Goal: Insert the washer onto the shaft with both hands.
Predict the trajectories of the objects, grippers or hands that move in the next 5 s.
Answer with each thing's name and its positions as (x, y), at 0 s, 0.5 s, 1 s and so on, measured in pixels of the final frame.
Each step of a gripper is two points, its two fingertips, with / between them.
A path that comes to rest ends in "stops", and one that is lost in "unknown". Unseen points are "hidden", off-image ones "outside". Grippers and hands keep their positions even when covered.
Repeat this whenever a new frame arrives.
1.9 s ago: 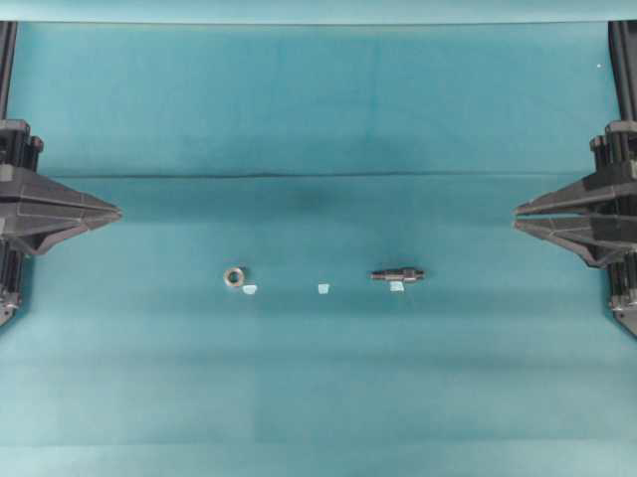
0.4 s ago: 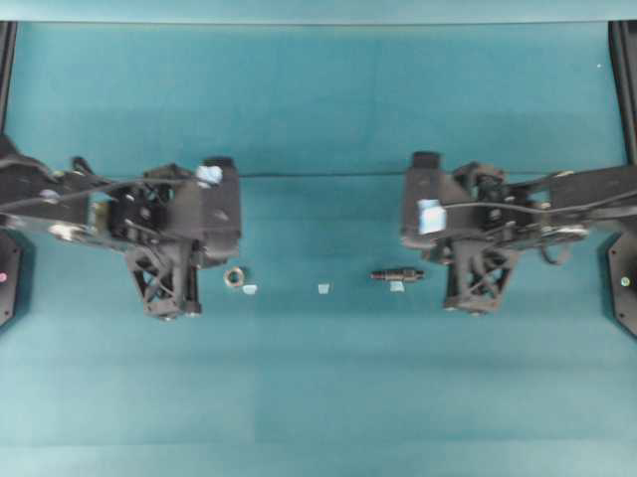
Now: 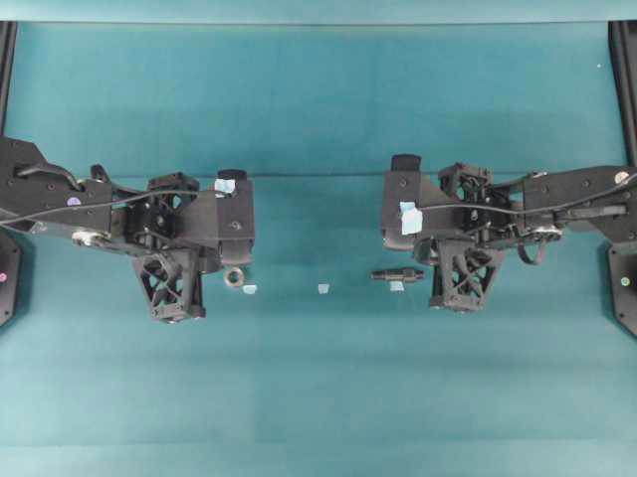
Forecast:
robot's left gripper: (228, 265)/(229, 266) (225, 240)/(229, 295) (232, 243)/(233, 299) (239, 246)/(241, 301) (240, 247)/(241, 301) (241, 247)/(243, 301) (243, 258)/(240, 312) (244, 258)/(240, 313) (240, 252)/(239, 307) stops
robot's right gripper: (418, 257)/(418, 254) (419, 289)/(425, 225) (415, 296)/(411, 235) (417, 303)/(410, 243) stops

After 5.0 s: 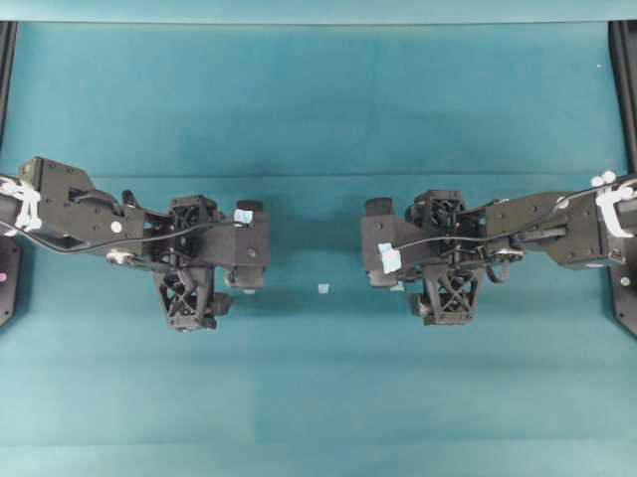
metal ring washer: (234, 277) (234, 277) (234, 277) hidden hidden hidden hidden hidden (261, 265) (269, 276) (291, 284)
dark metal shaft: hidden hidden hidden hidden hidden hidden hidden (392, 264) (384, 270) (381, 281) (376, 284)
robot's left gripper: (237, 251)/(236, 305) (237, 251)/(236, 305) (237, 251)/(237, 305) (237, 251)/(237, 305) (242, 267)/(242, 289) (242, 269)/(242, 290) (243, 269)/(242, 290) (246, 265)/(246, 287) (259, 255)/(260, 277) (270, 261)/(271, 284) (290, 272)/(292, 294)
robot's right gripper: (413, 304)/(409, 245) (412, 303)/(408, 244) (418, 306)/(413, 247) (414, 305)/(410, 248) (411, 282)/(410, 270) (411, 276)/(410, 271) (411, 276)/(411, 271) (409, 269)/(409, 264) (397, 275)/(397, 270) (394, 290)/(395, 284) (389, 290)/(389, 284)

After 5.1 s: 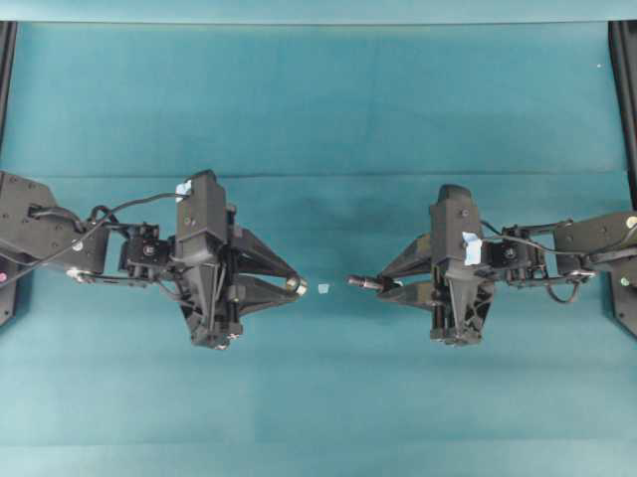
metal ring washer: (297, 285) (311, 286) (320, 281) (328, 278) (332, 280) (334, 283) (342, 287) (343, 289) (344, 291) stops
dark metal shaft: (374, 284) (369, 288) (360, 290) (356, 290) (356, 290) (354, 289) (350, 290) (350, 291) (350, 292) (344, 291) (344, 291)
robot's left gripper: (294, 272)/(296, 295) (307, 274)/(309, 295) (319, 265)/(322, 285) (326, 265)/(329, 286) (328, 266)/(331, 287) (330, 271)/(333, 292) (339, 275)/(342, 297) (337, 281)/(340, 302) (343, 282)/(346, 303) (347, 281)/(351, 302) (348, 280)/(352, 301)
robot's right gripper: (387, 290)/(387, 284) (383, 297)/(383, 291) (374, 297)/(374, 291) (370, 297)/(370, 292) (369, 297)/(370, 292) (367, 296)/(367, 290) (363, 296)/(363, 290) (363, 296)/(363, 290) (363, 296)/(363, 291) (357, 297)/(357, 291) (357, 297)/(357, 291)

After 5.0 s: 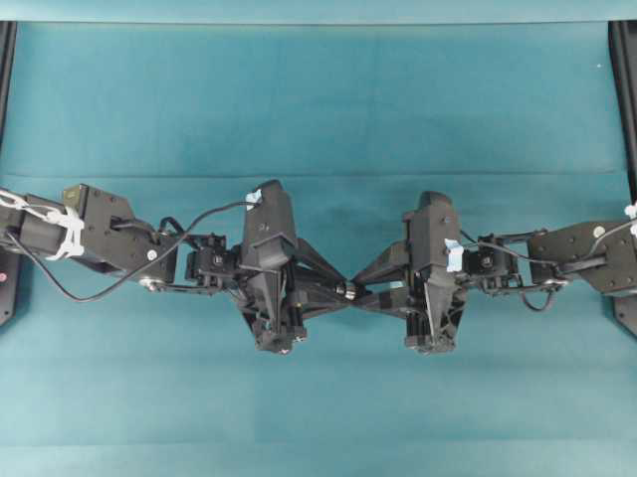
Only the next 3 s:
robot's left gripper: (348, 280)/(352, 301) (347, 249)/(358, 300) (314, 243)/(325, 294) (274, 247)/(281, 300) (265, 247)/(271, 301) stops

